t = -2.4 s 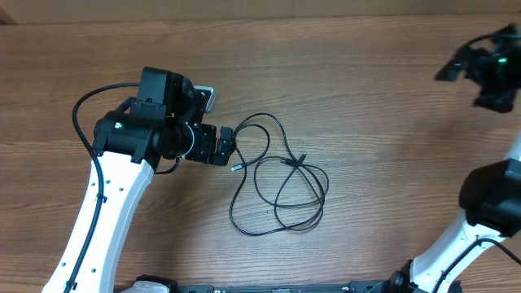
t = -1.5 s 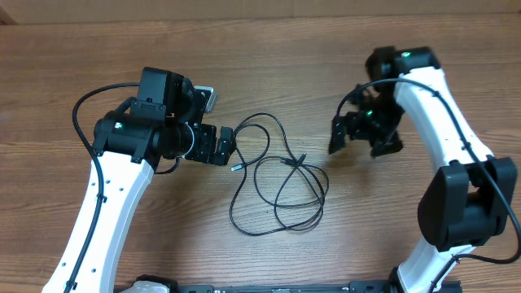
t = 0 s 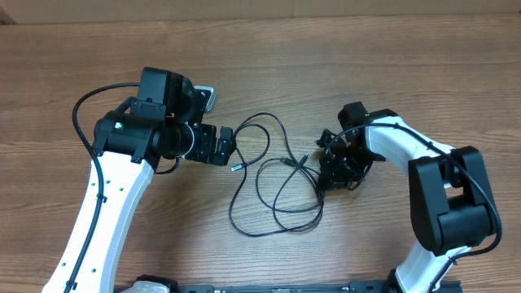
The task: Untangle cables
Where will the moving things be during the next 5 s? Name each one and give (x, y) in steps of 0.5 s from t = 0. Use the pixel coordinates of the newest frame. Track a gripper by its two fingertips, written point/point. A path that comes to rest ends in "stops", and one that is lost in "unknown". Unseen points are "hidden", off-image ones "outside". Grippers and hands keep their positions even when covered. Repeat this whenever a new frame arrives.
black cable with black plugs: (290, 192) (309, 162) (329, 132) (355, 114) (411, 133) (484, 162) (505, 152) (497, 157) (493, 164) stops
robot's right gripper: (320, 189)/(320, 189) (318, 156)/(318, 156) (330, 88)/(330, 88) (419, 15)/(419, 15) outside outside outside outside (506, 94)/outside (388, 97)/(417, 112) (344, 151)/(376, 162)

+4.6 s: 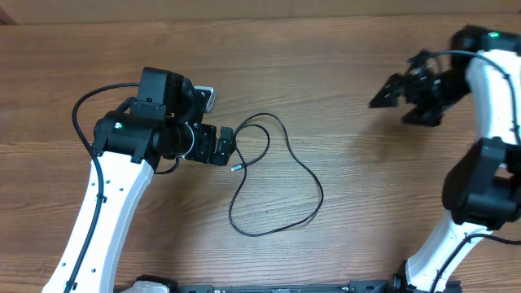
black cable with silver plugs: (270, 172) (270, 172) (270, 172) (269, 173) (303, 132) (399, 78) (434, 63) (461, 88) (473, 98) (475, 101) (475, 101)
robot's right gripper: (369, 109)/(397, 122) (339, 159)/(371, 170) (313, 185)/(334, 190) (314, 197)/(314, 197) (358, 89)/(358, 89) outside outside outside outside (481, 57)/(514, 70) (495, 45)/outside

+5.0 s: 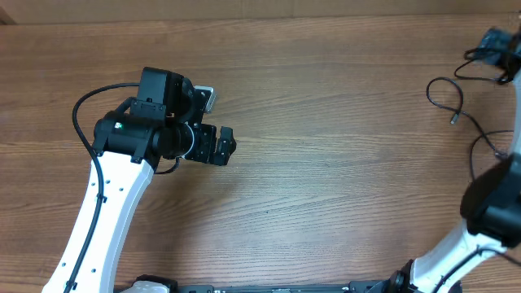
robot's left gripper: (195, 139)/(235, 146) (195, 139)/(235, 146) (195, 139)/(235, 146) (195, 139)/(235, 146) (195, 139)/(235, 146) (193, 96)/(235, 108) (168, 121)/(217, 140) (153, 154)/(201, 167) (162, 168)/(204, 177) stops
robot's right gripper: (495, 45)/outside (501, 19)/outside (390, 69)/(437, 76) (376, 78)/(422, 84) stops

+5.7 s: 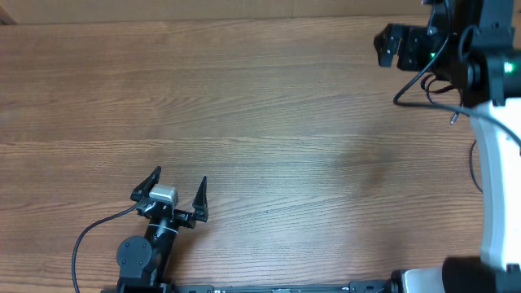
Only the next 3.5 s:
robot's right gripper: (377, 38)/(424, 41) (371, 47)/(419, 39) (374, 115)/(423, 100) (364, 154)/(407, 141) (355, 172)/(394, 162) (359, 171)/(400, 160) (370, 166)/(412, 160) (370, 166)/(412, 160)

